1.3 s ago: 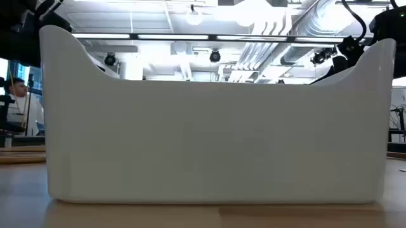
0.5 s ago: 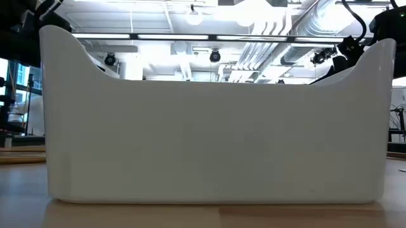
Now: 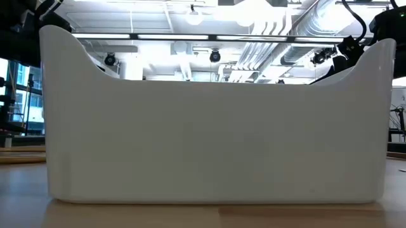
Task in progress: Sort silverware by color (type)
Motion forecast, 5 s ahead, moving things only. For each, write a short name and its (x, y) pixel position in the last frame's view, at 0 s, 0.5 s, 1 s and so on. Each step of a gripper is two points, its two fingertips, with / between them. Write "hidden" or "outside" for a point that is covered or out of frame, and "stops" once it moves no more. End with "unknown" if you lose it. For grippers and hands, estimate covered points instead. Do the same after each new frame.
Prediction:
long wooden utensil: (355, 153) (355, 153) (355, 153) (355, 153) (355, 153) (355, 153) (355, 153) (355, 153) (355, 153) (352, 142) (337, 100)
robot's left gripper: (105, 59)/(105, 59) (105, 58)/(105, 58) (105, 58)/(105, 58) (104, 58)/(104, 58) (104, 57)/(104, 57) (104, 57)/(104, 57) (102, 69)/(102, 69) (101, 75)/(101, 75) stops
robot's right gripper: (305, 89)/(305, 89) (305, 89)/(305, 89) (304, 85)/(304, 85) (298, 71)/(298, 71) (293, 101)/(293, 101) (331, 121)/(331, 121) (370, 134)/(374, 135) (371, 156)/(375, 155) (374, 160)/(376, 159) (373, 152)/(373, 152) (325, 93)/(325, 93)

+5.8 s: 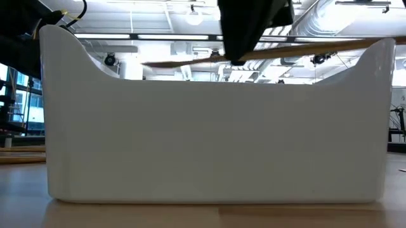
long wooden utensil: (279, 53) (277, 84) (282, 86) stops
gray plastic utensil: hidden hidden hidden hidden hidden hidden hidden (48, 151) (37, 151) (37, 151) (40, 152)
robot's left gripper: (101, 77)/(101, 77) (101, 79)/(100, 79) (100, 86)/(100, 86) (107, 78)/(107, 78) (114, 79)/(114, 79) (98, 107)/(97, 107) (101, 128)/(96, 129) (102, 132)/(97, 133) (61, 121)/(45, 119) (51, 122)/(23, 124) (61, 130)/(34, 135)
robot's right gripper: (239, 65)/(239, 66) (237, 102)/(239, 103) (235, 69)/(234, 70) (199, 71)/(199, 71) (224, 30)/(224, 30) (274, 18)/(274, 18) (276, 24)/(276, 24) (276, 23)/(276, 23) (276, 23)/(276, 23) (275, 33)/(275, 33) (274, 34)/(274, 34)

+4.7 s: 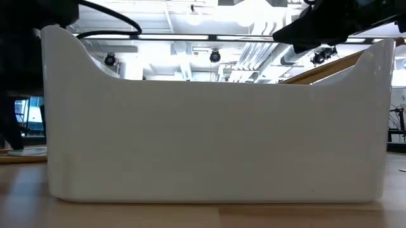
gray plastic utensil: (37, 151) (42, 152) hidden (114, 68) (149, 51) (193, 55) (208, 55) (206, 45) (207, 42) (213, 57) hidden
robot's left gripper: (51, 128)/(22, 132) (65, 131)/(39, 135) (60, 133)/(57, 133) (83, 90)/(81, 90) outside (206, 29)/(205, 29) (215, 39)/(214, 39) (216, 15)/(215, 15) (216, 14)/(215, 14) (219, 29)/(219, 29) (225, 76)/(224, 76)
robot's right gripper: (274, 37)/(274, 37) (274, 34)/(274, 34) (274, 34)/(274, 34) (273, 32)/(273, 32) (272, 29)/(272, 29) (271, 33)/(271, 33) (271, 35)/(271, 35) (277, 111)/(277, 111) (258, 115)/(258, 115) (263, 97)/(263, 97) (264, 98)/(264, 98)

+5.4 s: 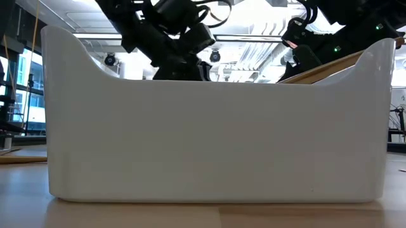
robot's left gripper: (223, 85)/(221, 85) (221, 53)/(220, 52) (166, 48)/(166, 47) (128, 55)/(128, 55) (122, 62)/(122, 62) stops
robot's right gripper: (264, 98)/(264, 98) (264, 98)/(264, 98) (255, 83)/(255, 83) (248, 74)/(248, 74) (257, 68)/(257, 68) (284, 60)/(284, 60) outside outside outside outside outside

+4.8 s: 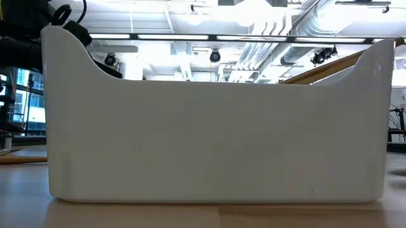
gray plastic knife: (403, 173) (375, 102) (304, 66) (231, 77) hidden hidden hidden hidden hidden hidden hidden
robot's right gripper: outside outside (302, 82)/(302, 82) (242, 87)/(242, 87) (225, 105)/(225, 105) (221, 112)/(221, 112) (220, 113)/(220, 113) (220, 112)/(220, 113) (218, 112)/(218, 112) (212, 111)/(212, 111) (210, 112)/(210, 112)

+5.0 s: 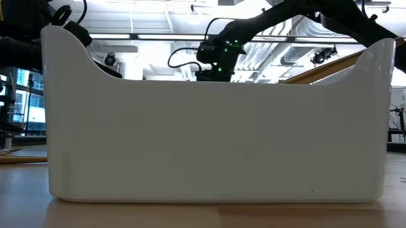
robot's left gripper: (122, 63)/(122, 63) (122, 63)/(122, 63) (122, 63)/(122, 63) (122, 63)/(122, 63) (122, 65)/(122, 64) (122, 65)/(122, 65) (108, 44)/(107, 43) (79, 71)/(70, 66) (55, 122)/(37, 121) (17, 146)/outside outside
robot's right gripper: (210, 112)/(210, 112) (212, 117)/(213, 117) (211, 100)/(212, 101) (199, 86)/(199, 86) (241, 67)/(241, 67) (252, 77)/(252, 77) (252, 74)/(252, 74) (252, 73)/(252, 73) (253, 75)/(253, 75) stops

